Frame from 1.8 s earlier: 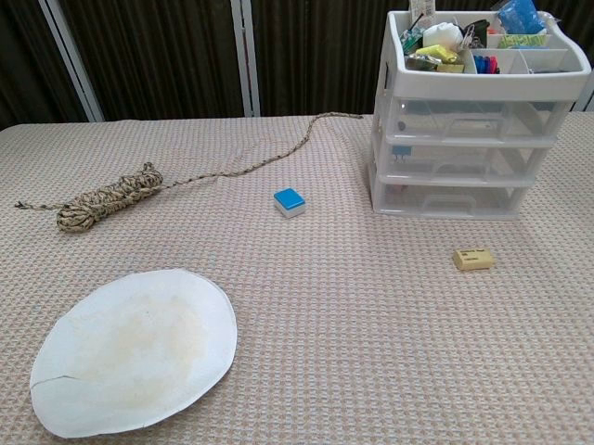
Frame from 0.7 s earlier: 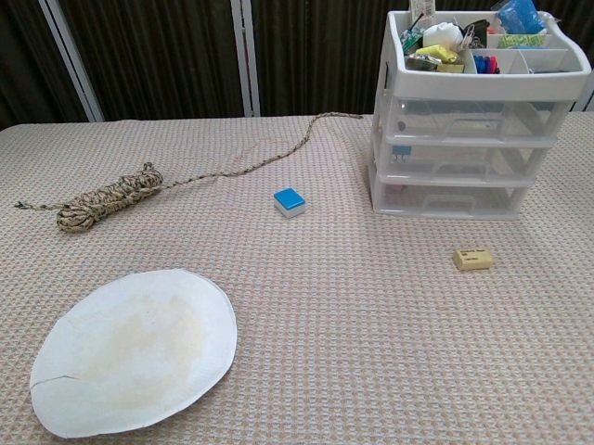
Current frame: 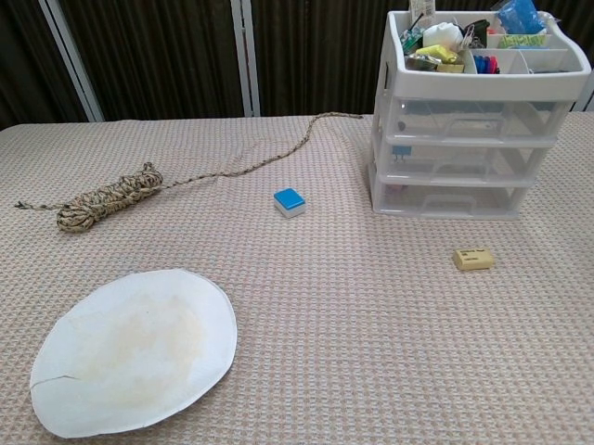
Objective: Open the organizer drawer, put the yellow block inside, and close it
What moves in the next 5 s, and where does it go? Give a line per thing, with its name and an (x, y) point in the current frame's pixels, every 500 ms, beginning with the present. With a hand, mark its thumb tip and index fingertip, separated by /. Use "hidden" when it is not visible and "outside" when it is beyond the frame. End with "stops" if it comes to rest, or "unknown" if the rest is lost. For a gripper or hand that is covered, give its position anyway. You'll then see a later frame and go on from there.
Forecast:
black and silver robot hand: outside (526, 26)/(498, 64) (495, 55)/(476, 90) (446, 102)/(440, 131) (443, 110)/(443, 136) (456, 107)/(461, 131) (457, 103)/(463, 126) (446, 103)/(450, 124) (439, 105)/(443, 125) (434, 111)/(438, 131) (434, 122)/(437, 140)

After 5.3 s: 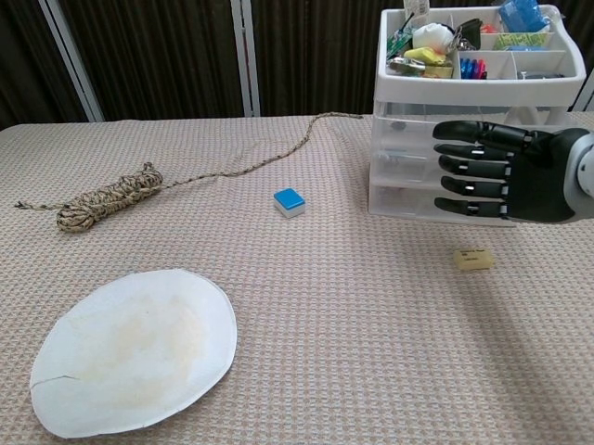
clear plastic drawer: (465, 122) (468, 124) (470, 124) (471, 128) (471, 127) (471, 127) (471, 127) (471, 127) (471, 127) (471, 131) (471, 134)
black and silver robot hand: (434, 132)/(435, 148) (440, 133)/(438, 149) (443, 128)/(440, 146) (449, 137)/(452, 155) (465, 143)/(471, 164) (499, 149)/(505, 135) (530, 147)/(551, 64) (531, 158)/(535, 86) (523, 164)/(522, 114) (517, 171)/(515, 133) (519, 173)/(518, 138)

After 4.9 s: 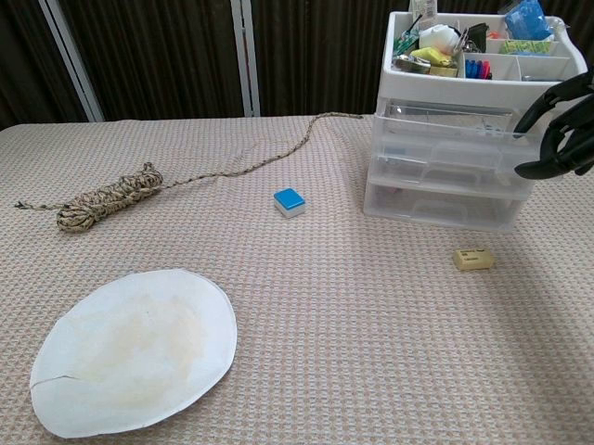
clear plastic drawer: (471, 132) (475, 144) stops
black and silver robot hand: (517, 170)/(516, 135) (527, 185)/(524, 147) (531, 168)/(528, 100) (520, 196)/(504, 97) (499, 249)/(473, 151) (485, 272)/(466, 200) (480, 278)/(466, 213) (481, 292)/(469, 216) (485, 298)/(475, 225) (480, 284)/(475, 235) (474, 284)/(471, 240)

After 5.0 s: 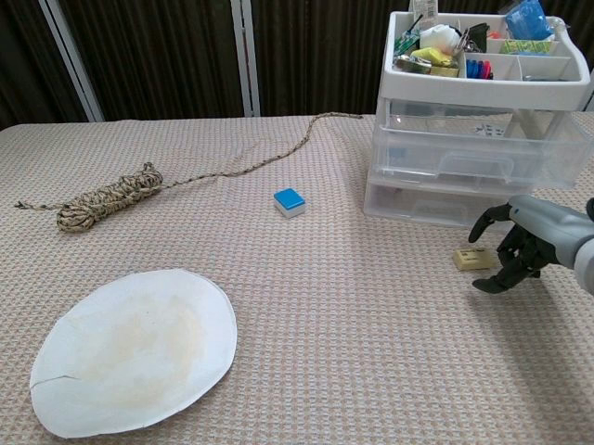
yellow block: (473, 260) (473, 260) (473, 260) (473, 260) (474, 259) (474, 259) (517, 270) (583, 267) hidden hidden hidden
black and silver robot hand: (474, 284)/(471, 240) (471, 277)/(472, 246) (469, 273)/(473, 248) (466, 269)/(472, 241) (465, 272)/(473, 247) (463, 268)/(476, 247) (505, 280)/(518, 257) (573, 278)/(589, 255) outside outside outside

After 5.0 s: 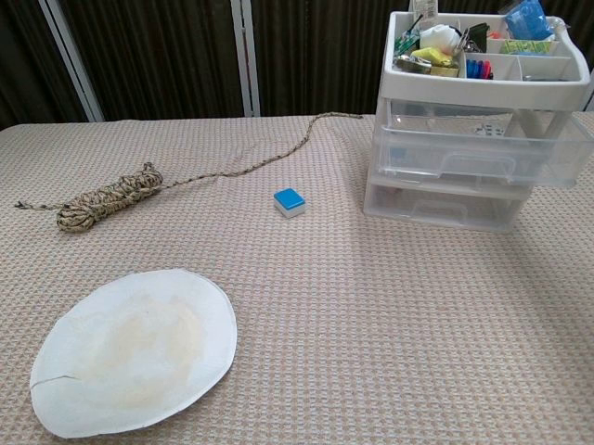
yellow block: hidden (575, 80) (547, 92) (542, 89) (489, 161) stops
black and silver robot hand: outside (560, 95)/(583, 66) (531, 107)/(553, 78) (526, 101)/(548, 74) (530, 97)/(542, 63) (525, 93)/(532, 45) (514, 160)/(486, 62) (554, 217)/(483, 103) (549, 250)/(466, 151) (542, 262)/(458, 172) (548, 269)/(464, 182)

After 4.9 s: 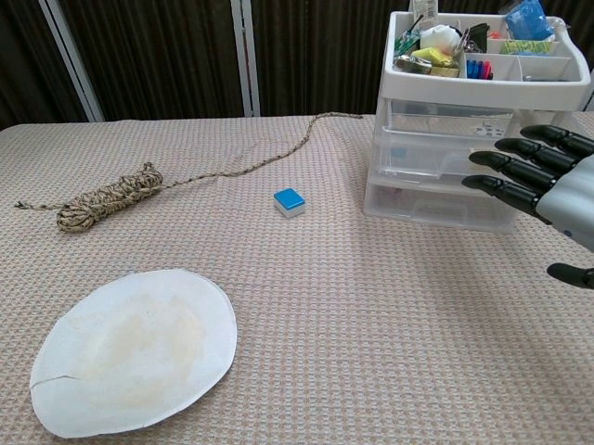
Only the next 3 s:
yellow block: (489, 159) (488, 153) (483, 141) (480, 131) stops
clear plastic drawer: (478, 141) (477, 135) (472, 126) (469, 119) stops
black and silver robot hand: (548, 270)/(463, 182) (548, 264)/(468, 181) (547, 247)/(473, 163) (544, 234)/(474, 152) (546, 231)/(477, 149) (563, 228)/(495, 140) (585, 171)/(556, 82)

